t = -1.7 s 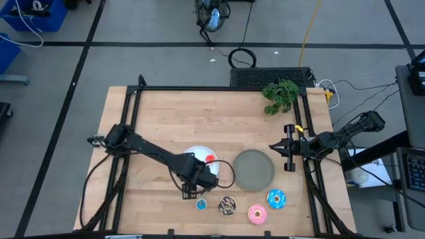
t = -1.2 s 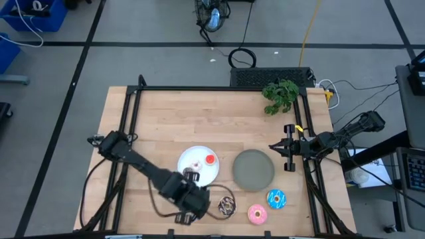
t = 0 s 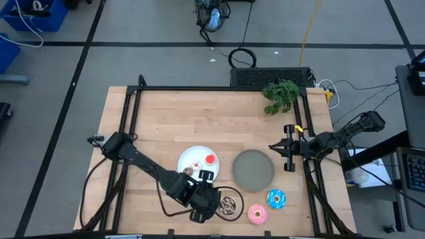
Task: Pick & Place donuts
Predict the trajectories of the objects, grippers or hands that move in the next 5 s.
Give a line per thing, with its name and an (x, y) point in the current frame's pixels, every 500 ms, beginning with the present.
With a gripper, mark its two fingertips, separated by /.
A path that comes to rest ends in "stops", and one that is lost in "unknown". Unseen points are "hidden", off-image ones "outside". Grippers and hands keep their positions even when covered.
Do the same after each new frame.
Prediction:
robot's left gripper: (214, 192)/(212, 200) (212, 193)/(209, 205) (211, 193)/(208, 204) (207, 193)/(204, 205) (206, 195)/(203, 206) (205, 194)/(202, 205) (202, 199)/(200, 205) (203, 201)/(203, 201) (200, 181)/(200, 182) (207, 170)/(207, 170) (209, 168)/(208, 169)

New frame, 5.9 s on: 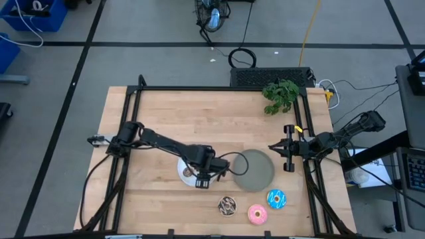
robot's left gripper: (207, 164)/(206, 174) (204, 165)/(203, 168) (195, 140)/(195, 141) (176, 129)/(176, 129) (174, 135)/(174, 135) (174, 134)/(174, 135) (173, 131)/(174, 133) (172, 125)/(173, 127) stops
robot's right gripper: (270, 147)/(270, 147) (270, 147)/(270, 147) (270, 147)/(270, 147) (270, 146)/(270, 146) (269, 147)/(269, 147) (264, 140)/(264, 140) (262, 170)/(262, 170) (272, 174)/(272, 174) (268, 180)/(268, 180) (275, 188)/(277, 180) (274, 194)/(277, 183)

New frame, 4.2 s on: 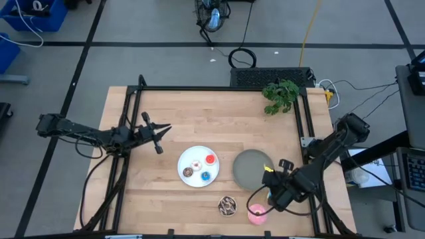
large blue donut: (276, 199) hidden hidden (276, 199) (279, 197) (276, 189) (266, 175) (257, 162) stops
robot's right gripper: (273, 183)/(274, 181) (272, 192)/(275, 182) (276, 197)/(278, 186) (278, 197)/(280, 187) (278, 194)/(279, 189) (279, 192)/(279, 191) (261, 161)/(261, 160) (258, 158)/(259, 158) stops

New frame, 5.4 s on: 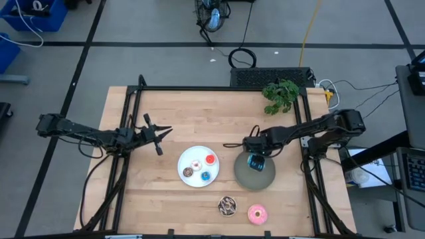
robot's right gripper: (256, 159)/(259, 152) (254, 160)/(256, 152) (259, 170)/(259, 170) (256, 185)/(256, 185) (252, 194)/(252, 194) (258, 193)/(258, 193) (257, 200)/(257, 200) (254, 208)/(254, 202) (257, 214)/(255, 203) stops

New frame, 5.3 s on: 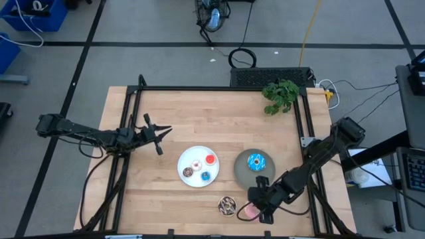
large pink donut: (254, 208) (248, 189) (242, 172) (241, 173) (241, 173) (241, 173) hidden (241, 173) stops
robot's right gripper: (253, 205)/(252, 204) (241, 171)/(241, 171) (242, 168)/(242, 168) (240, 168)/(240, 168) (239, 171)/(240, 165) (239, 169)/(239, 160) (230, 166)/(230, 158) (225, 188)/(225, 187) (218, 195)/(218, 194) (218, 199)/(217, 189) (227, 205)/(225, 195)

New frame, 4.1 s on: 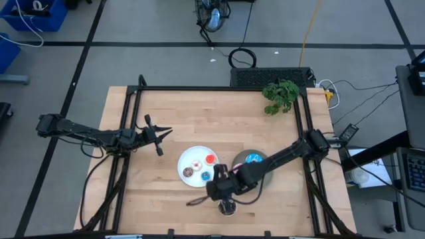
large chocolate donut: (227, 206) (227, 206) (227, 206) (228, 205) (229, 201) (246, 188) (261, 181) stops
robot's right gripper: (216, 193)/(216, 191) (219, 201)/(218, 191) (227, 206)/(225, 196) (227, 207)/(224, 197) (227, 199)/(227, 198) (247, 178)/(247, 178) (263, 177)/(263, 177) (261, 175)/(262, 175) (261, 178)/(262, 174) stops

